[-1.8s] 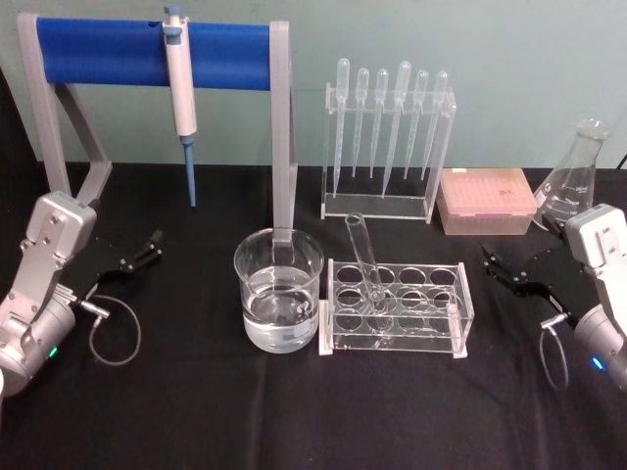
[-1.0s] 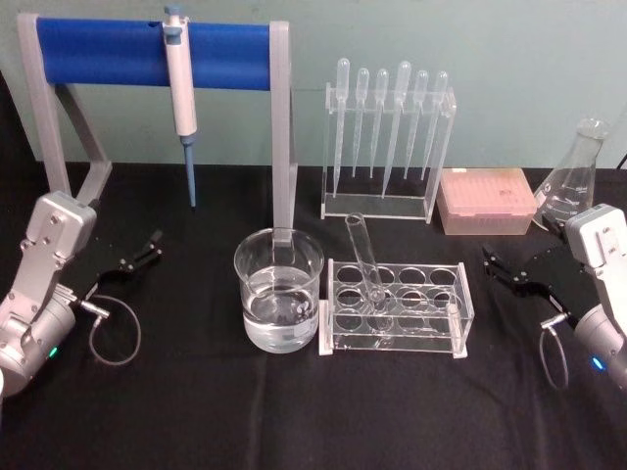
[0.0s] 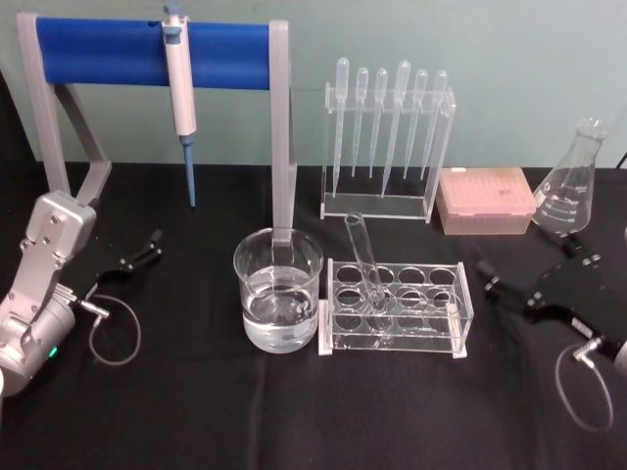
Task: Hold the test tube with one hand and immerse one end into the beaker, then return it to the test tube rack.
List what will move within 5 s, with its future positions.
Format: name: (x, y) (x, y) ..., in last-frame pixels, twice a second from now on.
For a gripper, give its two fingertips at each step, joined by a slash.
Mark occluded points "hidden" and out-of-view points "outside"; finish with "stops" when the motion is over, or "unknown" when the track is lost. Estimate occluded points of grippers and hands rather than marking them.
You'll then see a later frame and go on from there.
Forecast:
glass test tube: (370, 279) (370, 279) (372, 276) (380, 262) (387, 248) (396, 227) (399, 222) stops
right gripper: (481, 265)/(545, 231) (401, 277)/(454, 233) (340, 281)/(382, 232) (353, 251)/(387, 217) (366, 221)/(391, 203) (380, 190)/(400, 180) (383, 184)/(404, 174) stops

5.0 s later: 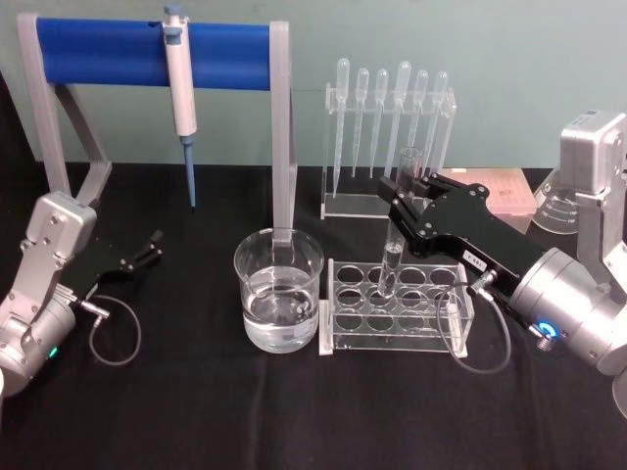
glass test tube: (399, 222) (399, 222) (399, 222) (399, 222) (399, 222) (399, 222) (362, 182) (308, 215) (278, 244) (284, 260) (284, 260)
right gripper: (382, 184)/(403, 175) (382, 184)/(403, 175) (382, 184)/(403, 175) (382, 184)/(403, 175) (382, 184)/(403, 175) (382, 184)/(403, 175) (345, 142)/(366, 131) (288, 174)/(306, 162) (257, 206)/(273, 193) (262, 226)/(278, 211) (263, 226)/(278, 211)

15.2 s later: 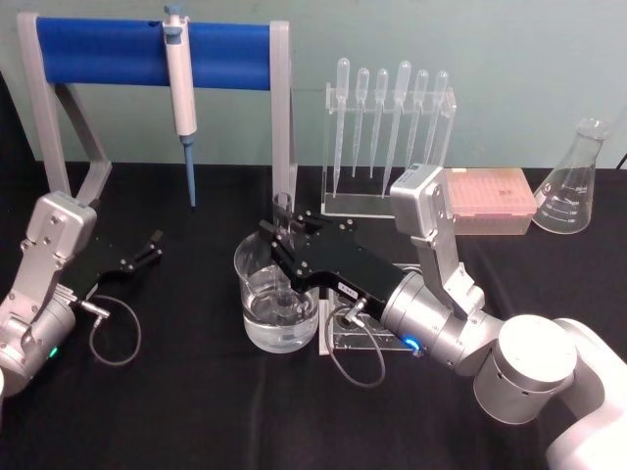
glass test tube: (284, 260) (284, 260) (285, 216) (286, 171) (326, 197) (365, 223) (386, 244) (380, 258) (374, 273) stops
right gripper: (263, 226)/(278, 211) (263, 226)/(278, 211) (264, 184)/(282, 169) (265, 141)/(286, 127) (306, 166)/(326, 153) (347, 191)/(367, 179) (368, 212)/(390, 201) (360, 228)/(386, 215) (352, 244)/(383, 230) (394, 251)/(437, 235) (449, 255)/(505, 238)

